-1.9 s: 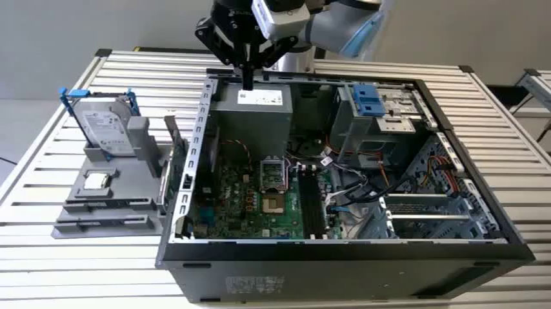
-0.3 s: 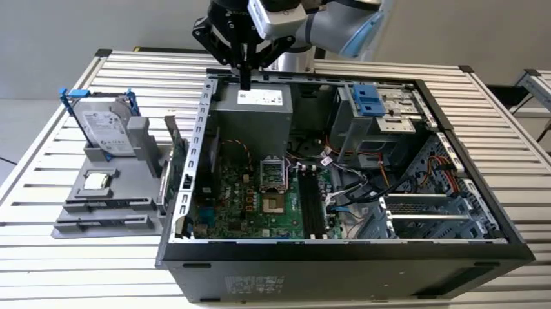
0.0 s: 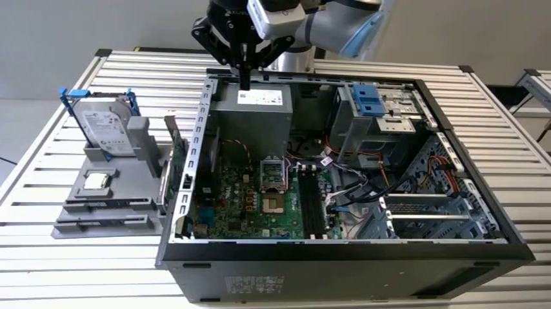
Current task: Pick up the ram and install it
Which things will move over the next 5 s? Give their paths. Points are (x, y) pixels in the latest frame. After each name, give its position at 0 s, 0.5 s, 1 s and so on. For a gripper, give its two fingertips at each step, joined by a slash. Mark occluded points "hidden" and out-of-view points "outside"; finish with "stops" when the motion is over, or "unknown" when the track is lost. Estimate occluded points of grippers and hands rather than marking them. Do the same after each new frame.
gripper: (247, 87)/(247, 87) (246, 87)/(246, 87) (244, 86)/(244, 86) (243, 86)/(243, 86) (241, 86)/(241, 86) (239, 86)/(239, 86) (238, 86)/(238, 86) stops

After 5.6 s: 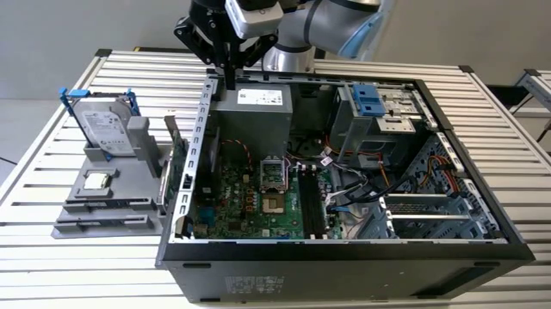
gripper: (232, 86)/(232, 86) (232, 86)/(232, 86) (229, 86)/(229, 86) (227, 86)/(227, 86) (224, 86)/(224, 86) (222, 86)/(222, 86) (219, 86)/(219, 86) (217, 86)/(217, 86) (215, 86)/(215, 86) stops

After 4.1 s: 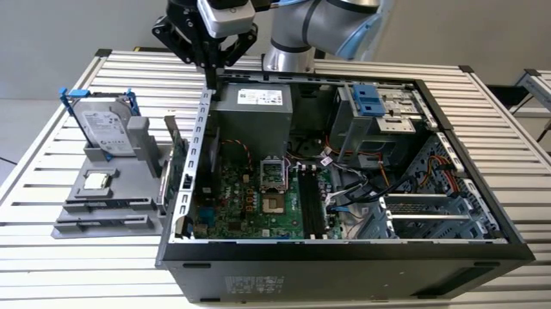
gripper: (215, 86)/(215, 86) (213, 86)/(213, 86) (212, 86)/(212, 86) (210, 85)/(210, 85) (208, 85)/(208, 85) (207, 85)/(207, 85) (206, 85)/(206, 85) (204, 85)/(204, 85) stops

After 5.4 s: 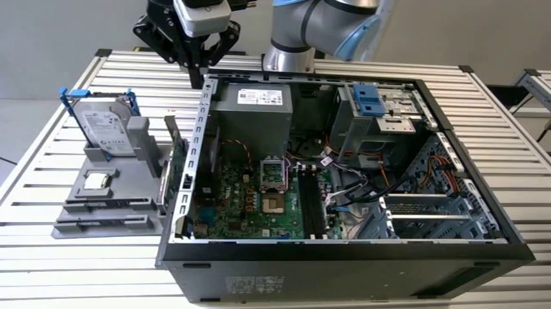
gripper: (200, 85)/(200, 85) (199, 85)/(199, 85) (198, 85)/(198, 85) (197, 85)/(197, 85) (196, 85)/(196, 85) (195, 85)/(195, 85) (194, 85)/(194, 85) (193, 85)/(193, 85) (191, 85)/(191, 85) stops

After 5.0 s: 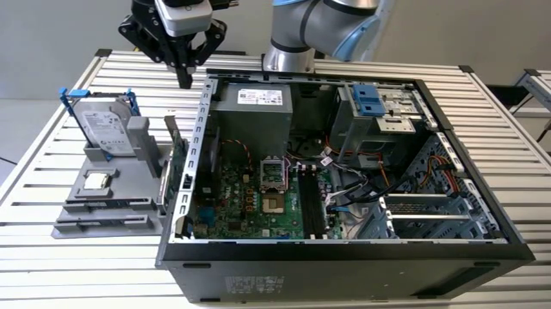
gripper: (188, 85)/(188, 85) (187, 85)/(187, 85) (185, 85)/(185, 85) (184, 85)/(184, 85) (182, 85)/(182, 85) (181, 85)/(181, 85) (180, 85)/(180, 85) (178, 85)/(178, 85) stops

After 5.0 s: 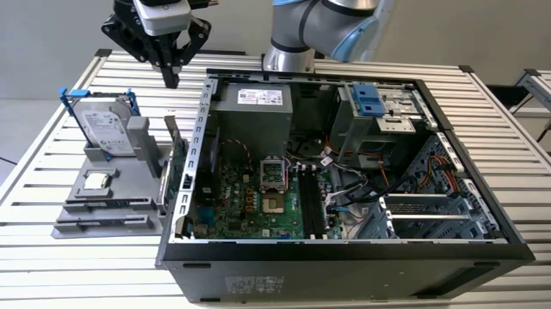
gripper: (174, 84)/(174, 84) (172, 84)/(172, 84) (169, 84)/(169, 84) (167, 84)/(167, 84) (165, 84)/(165, 84) (163, 84)/(163, 84) (162, 84)/(162, 84) (160, 84)/(160, 84) (159, 84)/(159, 84) (156, 84)/(156, 84) (150, 84)/(150, 84)

